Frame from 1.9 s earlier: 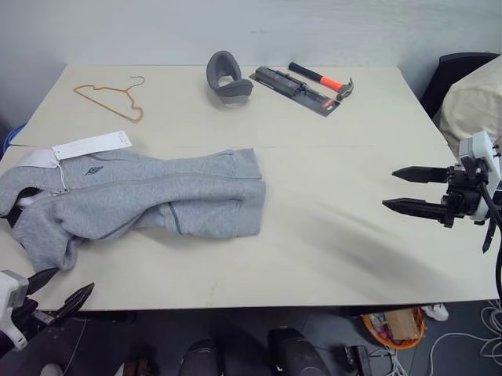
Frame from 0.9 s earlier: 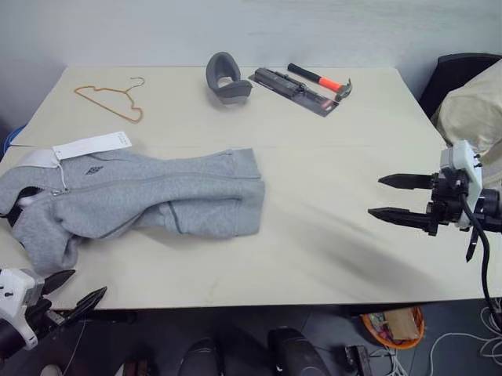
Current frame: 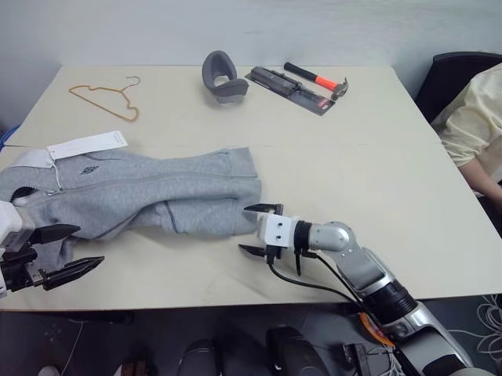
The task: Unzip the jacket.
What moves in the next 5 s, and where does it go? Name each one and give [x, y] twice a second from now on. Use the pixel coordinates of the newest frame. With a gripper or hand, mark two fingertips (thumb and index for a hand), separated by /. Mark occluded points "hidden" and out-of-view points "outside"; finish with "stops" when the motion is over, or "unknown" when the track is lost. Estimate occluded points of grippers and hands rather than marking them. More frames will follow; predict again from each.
grey hooded zip jacket: [120, 198] [120, 199] [123, 199] [187, 201] [206, 202] [213, 202] [215, 203] [219, 204] [220, 206] stops
white paper tags on a string: [75, 149] [74, 150] [77, 150] [155, 157] [179, 159] [191, 159] [195, 157] [201, 156] [204, 156] [208, 156] [209, 155]
left gripper: [81, 228]/[105, 257] [96, 226]/[119, 255] [116, 228]/[135, 258] [143, 237]/[152, 277] [158, 237]/[163, 279] [175, 226]/[179, 264] [179, 213]/[175, 234] [164, 204]/[163, 215] [185, 208]/[184, 226] [207, 212]/[205, 238] [213, 219]/[211, 231]
right gripper: [243, 208]/[238, 245] [244, 213]/[242, 234] [249, 218]/[250, 226] [337, 217]/[340, 226] [351, 214]/[354, 223] [355, 213]/[359, 222] [363, 219]/[366, 227] [377, 224]/[379, 236] [375, 224]/[379, 241] [373, 224]/[378, 247] [373, 235]/[376, 249]

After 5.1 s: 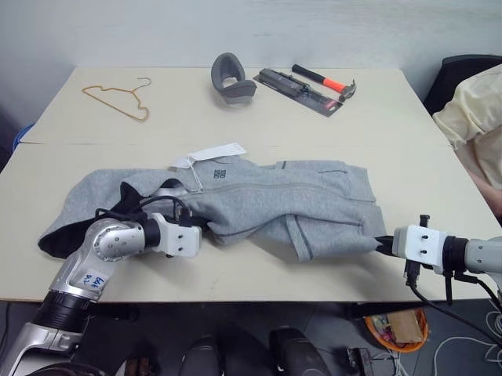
grey hooded zip jacket: [222, 208] [232, 208] [248, 219] [245, 219] [241, 219] [238, 219] [235, 219] [231, 219] stops
white paper tags on a string: [209, 155] [218, 157] [229, 160] [226, 159] [222, 158] [219, 157] [214, 159] [210, 160] [207, 159] [206, 159] [218, 154]
left gripper: [212, 221]/[210, 227] [151, 192]/[149, 196] [189, 261]/[188, 265] [198, 233]/[198, 251] [202, 210]/[204, 237] [206, 192]/[209, 226] [204, 186]/[212, 219] [202, 190]/[211, 222] [196, 188]/[207, 221] [194, 188]/[206, 221] [198, 190]/[212, 223]
right gripper: [373, 238]/[375, 248] [421, 220]/[423, 230] [397, 259]/[400, 271] [343, 230]/[346, 245] [288, 196]/[283, 207] [240, 168]/[226, 181] [216, 186]/[206, 193] [219, 182]/[208, 190] [203, 153]/[201, 183] [194, 143]/[197, 178] [213, 146]/[213, 162]
human hand on the left: outside outside outside outside outside outside [500, 180]/[499, 196] [494, 183]/[485, 193] [484, 177]/[476, 189] [479, 175]/[472, 187] [482, 178]/[475, 190]
human hand on the right: outside outside outside outside outside outside outside [489, 172]/[488, 190] [480, 169]/[479, 186] [475, 167]/[474, 185] [478, 170]/[477, 187]

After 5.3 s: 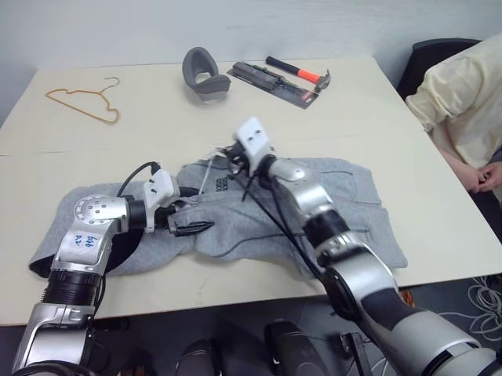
grey hooded zip jacket: [229, 219] [238, 215] [246, 213] [252, 212] [258, 211] [262, 211] [263, 210] [265, 207] [263, 208] [256, 213] [257, 212]
white paper tags on a string: [224, 151] [337, 146] [460, 177] [474, 182] [460, 179] [446, 175] [470, 156] [479, 141] [480, 126] [431, 172] [446, 186]
left gripper: [200, 191]/[215, 224] [211, 186]/[225, 220] [214, 187]/[225, 221] [223, 180]/[232, 215] [233, 170]/[241, 207] [248, 166]/[254, 203] [254, 186]/[257, 219] [250, 189]/[256, 223] [246, 190]/[254, 224] [235, 190]/[246, 223] [147, 154]/[151, 187]
right gripper: [224, 148]/[223, 152] [350, 138]/[349, 144] outside outside outside [465, 168]/[464, 181] outside outside outside [464, 164]/[469, 174] outside

